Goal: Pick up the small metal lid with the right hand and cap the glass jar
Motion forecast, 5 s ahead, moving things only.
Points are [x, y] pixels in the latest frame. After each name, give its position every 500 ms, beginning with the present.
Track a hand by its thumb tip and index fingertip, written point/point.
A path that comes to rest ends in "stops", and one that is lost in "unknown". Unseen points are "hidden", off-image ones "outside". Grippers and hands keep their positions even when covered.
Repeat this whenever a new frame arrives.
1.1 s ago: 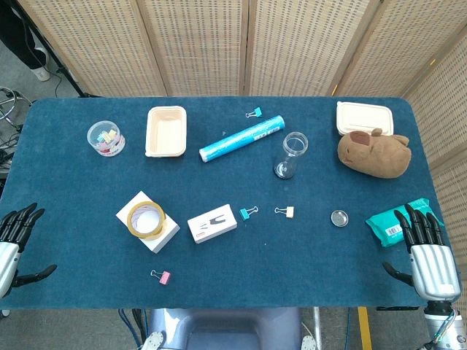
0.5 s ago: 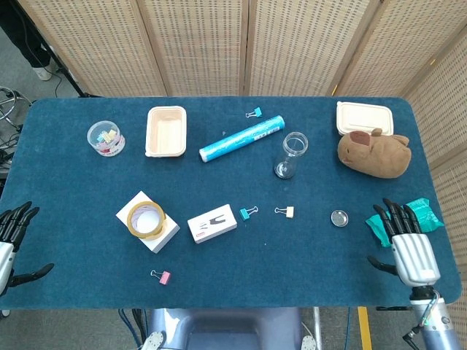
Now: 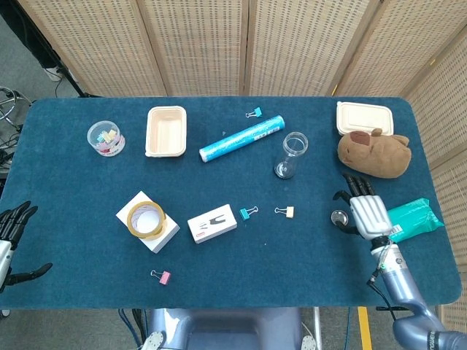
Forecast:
small round metal lid: [339, 218] [339, 218] [339, 218] [339, 218] [338, 217] [338, 217] [341, 214] [350, 192] [331, 153] [304, 140] [298, 140]
left robot hand: [52, 265]/[37, 207] [48, 262]/[31, 206] [47, 262]/[29, 205] [47, 262]/[29, 204] [47, 261]/[29, 203] [47, 261]/[28, 203] [47, 262]/[29, 204] [45, 265]/[28, 207] [47, 265]/[30, 207] [49, 262]/[33, 205] [48, 260]/[33, 202]
right robot hand: [336, 222]/[334, 198] [333, 220]/[329, 203] [336, 222]/[336, 209] [336, 221]/[336, 210] [335, 219]/[336, 210] [335, 219]/[336, 210] [339, 215]/[339, 206] [350, 195]/[350, 186] [330, 155]/[330, 146] [302, 141]/[301, 133] [295, 141]/[294, 133]

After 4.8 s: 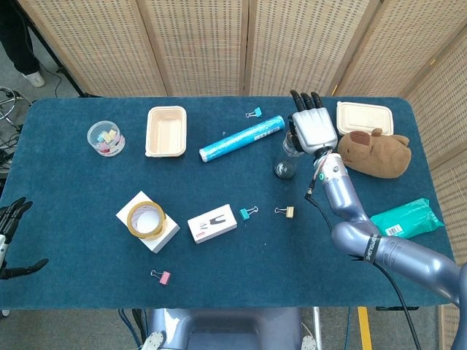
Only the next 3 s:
robot's right hand: [295, 113] [299, 114] [299, 117] [296, 117] [294, 118] [293, 118] [322, 134]

